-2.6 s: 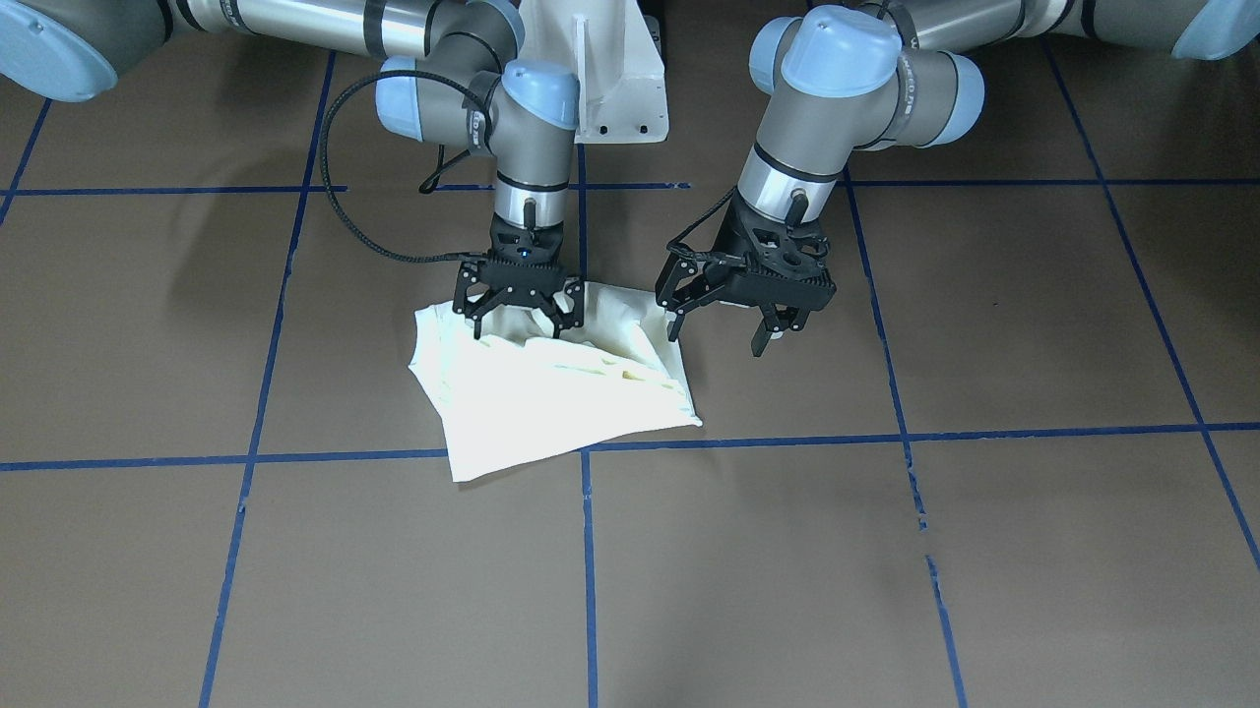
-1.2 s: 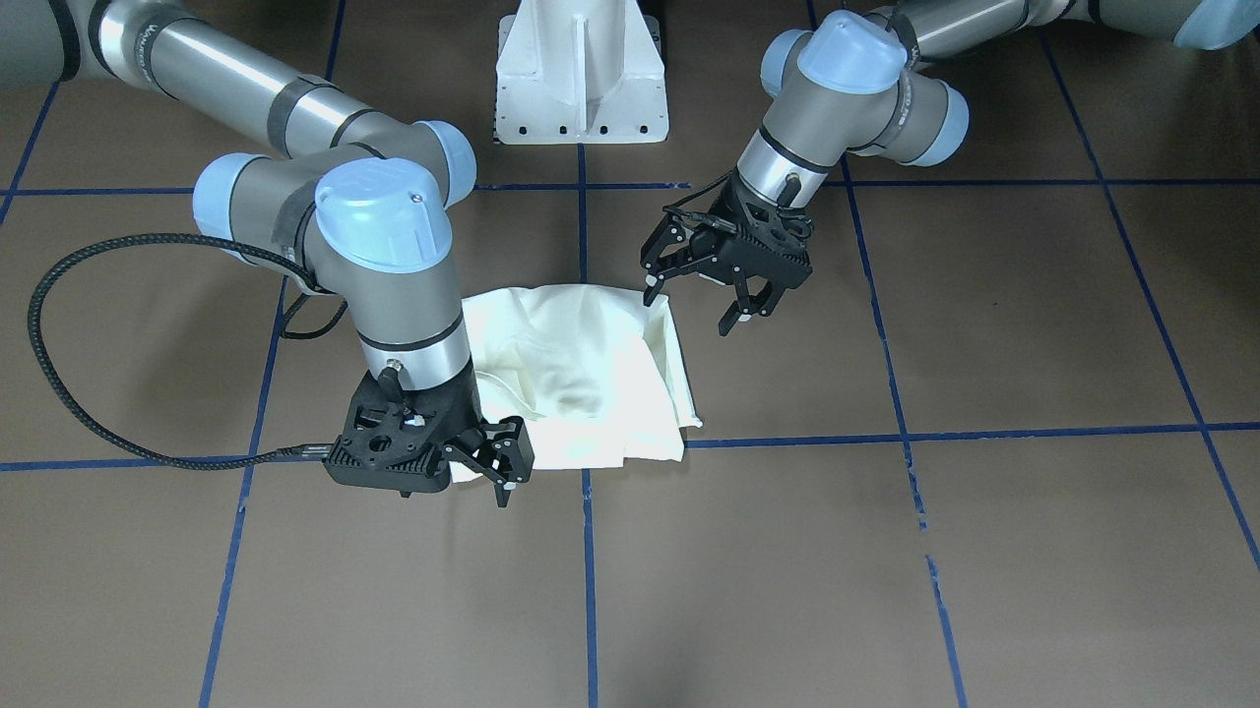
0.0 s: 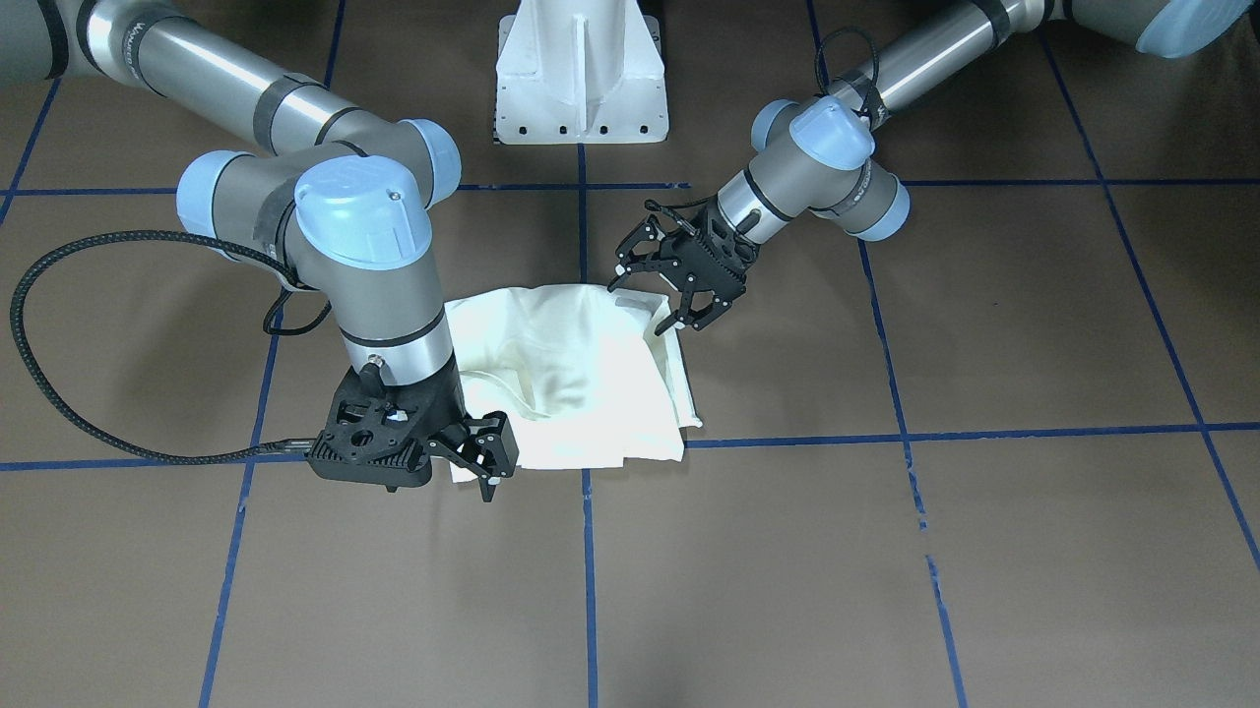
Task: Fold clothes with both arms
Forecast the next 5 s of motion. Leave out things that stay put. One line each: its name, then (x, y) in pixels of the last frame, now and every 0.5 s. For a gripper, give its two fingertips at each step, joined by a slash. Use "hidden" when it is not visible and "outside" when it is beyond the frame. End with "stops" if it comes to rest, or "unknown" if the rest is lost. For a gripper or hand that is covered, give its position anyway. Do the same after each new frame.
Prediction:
white folded garment: (565, 378) (565, 378) (565, 377) (565, 376) (569, 371) (573, 366) (578, 362) (584, 357) (591, 353) stops
robot's left gripper: (655, 332)/(610, 289) (641, 318)/(606, 283) (638, 300)/(622, 282) (648, 286)/(641, 278) (652, 286)/(651, 285) (665, 287)/(664, 286) (676, 263)/(675, 262) (684, 253)/(683, 251) (698, 267)/(674, 223) (671, 258)/(620, 211) (664, 266)/(611, 228)
robot's right gripper: (487, 494)/(401, 486) (487, 494)/(401, 485) (477, 484)/(391, 477) (473, 483)/(387, 475) stops

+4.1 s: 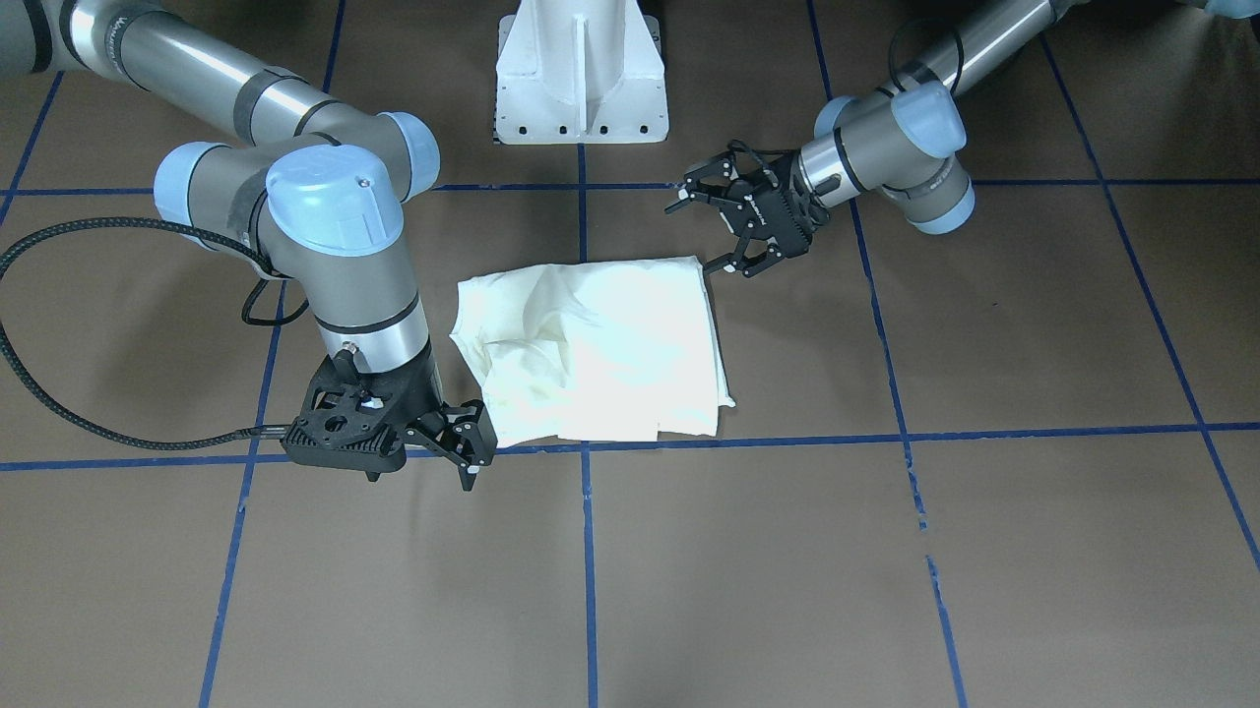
robot's left gripper: (701, 268)/(666, 213) (666, 259)/(613, 215) (666, 271)/(613, 235) (686, 279)/(633, 247) (685, 275)/(633, 243) (685, 265)/(631, 228) (761, 302)/(703, 259) (771, 310)/(713, 268) stops
robot's right gripper: (468, 484)/(382, 476) (465, 484)/(380, 475) (464, 484)/(379, 476) (463, 484)/(378, 476) (459, 484)/(374, 475) (477, 471)/(394, 461) (514, 441)/(462, 429) (534, 381)/(495, 371) (531, 362)/(493, 351) (522, 363)/(480, 351) (528, 361)/(492, 351)

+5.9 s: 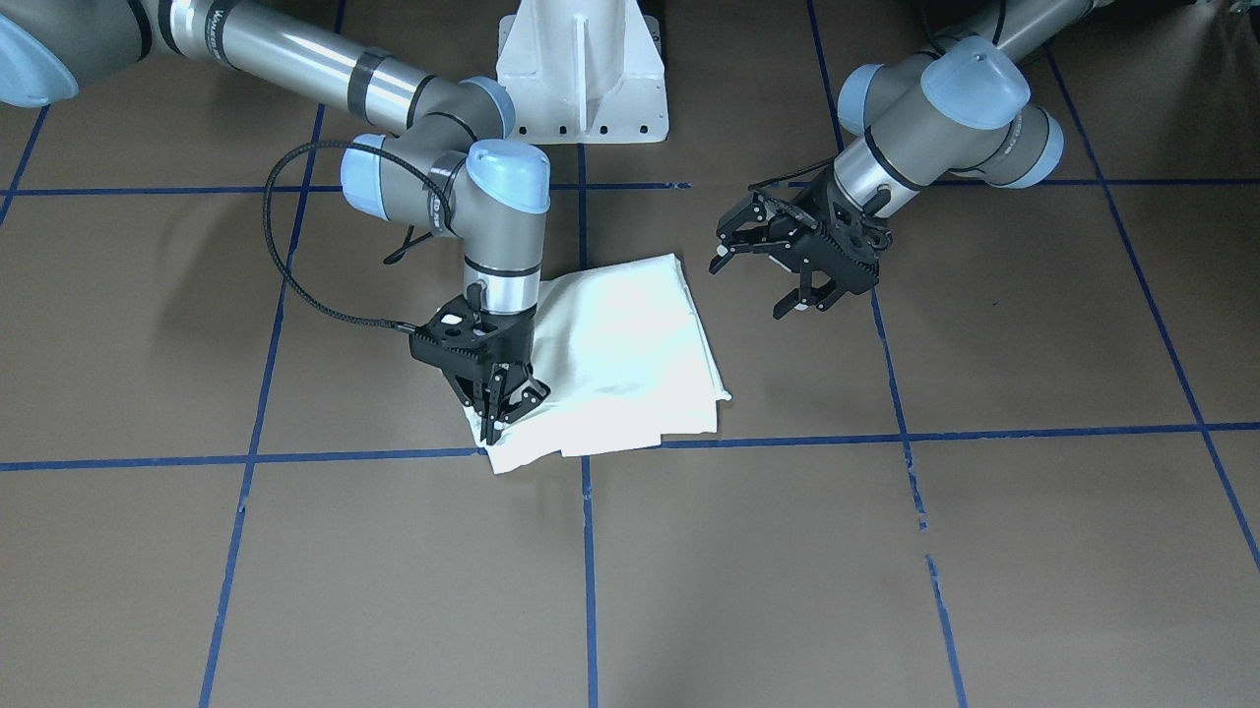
robot's right gripper: (491, 440)/(491, 440) (499, 467)/(470, 458) (531, 421)/(455, 415) (537, 388)/(465, 390) (531, 402)/(460, 402) (543, 405)/(472, 405) (541, 427)/(465, 429) (532, 430)/(458, 431) (539, 412)/(469, 414) (528, 427)/(454, 430) (435, 465)/(350, 470)

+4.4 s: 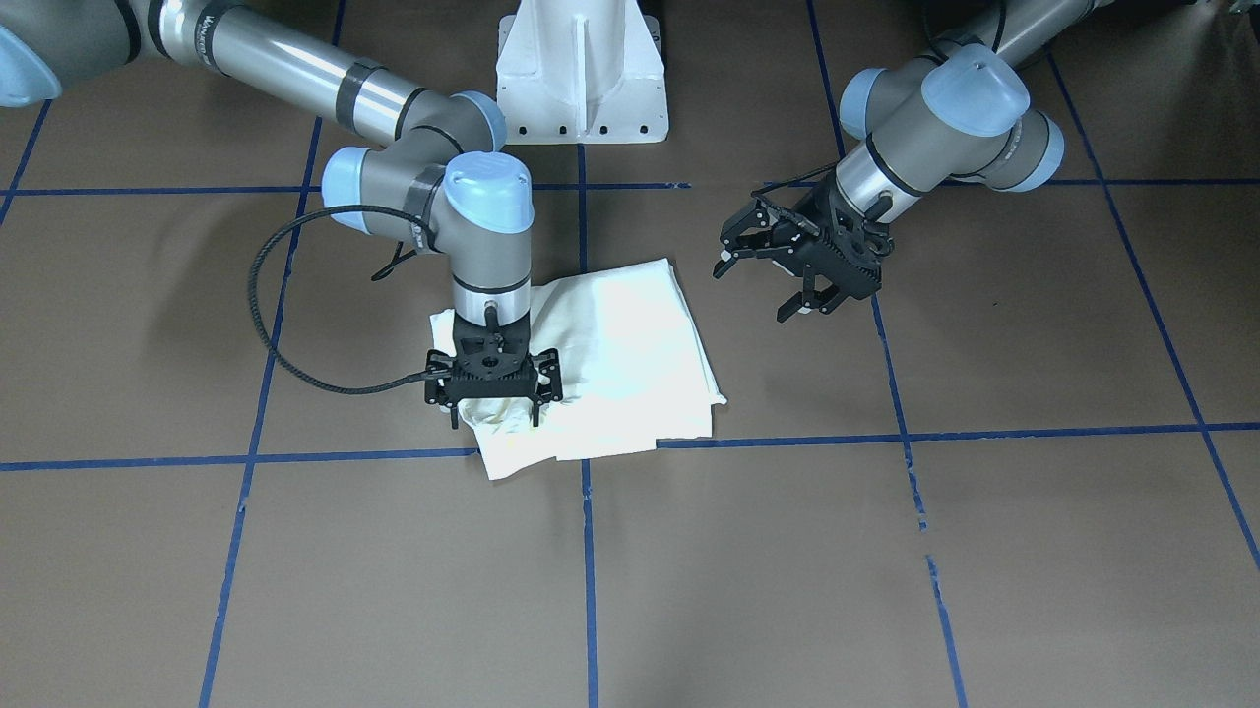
robot's left gripper: (775, 317)/(717, 276) (781, 322)/(722, 283) (876, 370)/(806, 336) (1060, 418)/(972, 382) outside/(1156, 385) outside outside outside outside stops
robot's right gripper: (533, 422)/(461, 424) (464, 463)/(382, 467) (269, 441)/(167, 454) (51, 410)/outside outside outside outside outside outside outside outside

